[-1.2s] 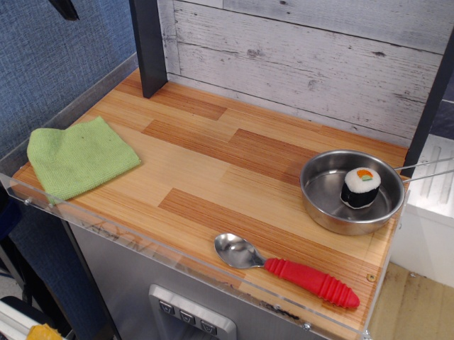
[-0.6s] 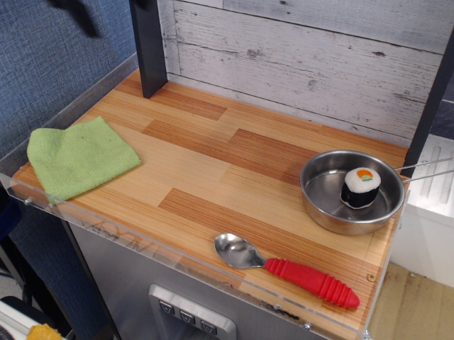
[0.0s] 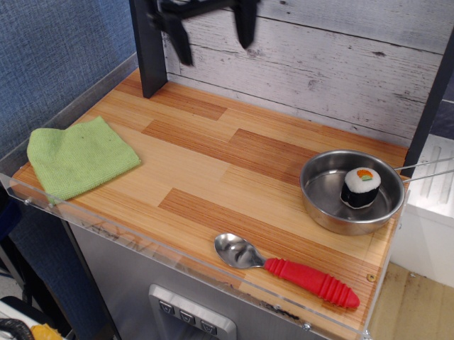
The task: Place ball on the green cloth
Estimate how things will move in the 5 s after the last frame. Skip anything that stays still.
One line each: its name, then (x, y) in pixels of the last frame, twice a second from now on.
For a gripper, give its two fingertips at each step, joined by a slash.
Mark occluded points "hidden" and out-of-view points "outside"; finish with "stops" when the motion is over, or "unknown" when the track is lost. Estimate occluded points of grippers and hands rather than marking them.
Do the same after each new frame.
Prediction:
toy sushi roll: (360, 188) (360, 188) (360, 188) (360, 188) (358, 186) (351, 182) (345, 178) (338, 174) (330, 154) (284, 110) (213, 63)
small steel pan: (353, 192) (353, 192) (353, 192) (353, 192) (352, 191) (350, 189) (348, 188) (347, 187) stops
black robot gripper: (187, 64)/(246, 47) (232, 111)/(292, 105) (257, 136)/(318, 136) (282, 161)/(344, 167) (301, 177)/(362, 188) (310, 181)/(370, 193) (319, 184)/(377, 198) (314, 186)/(361, 196) (310, 172)/(346, 177) (267, 132)/(304, 132) (200, 88)/(238, 82)

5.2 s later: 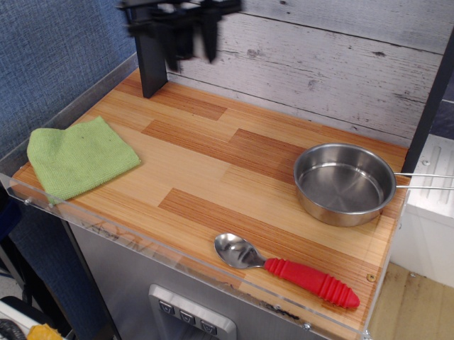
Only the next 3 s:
toy sushi roll: (184, 44) (104, 75) (79, 123) (72, 143) (72, 141) stops
black robot gripper: (174, 70)/(211, 62) (95, 99)/(129, 91) (70, 147)/(101, 140) (61, 169)/(95, 160) (51, 169)/(99, 157) (37, 127)/(90, 110) (23, 80)/(81, 60)

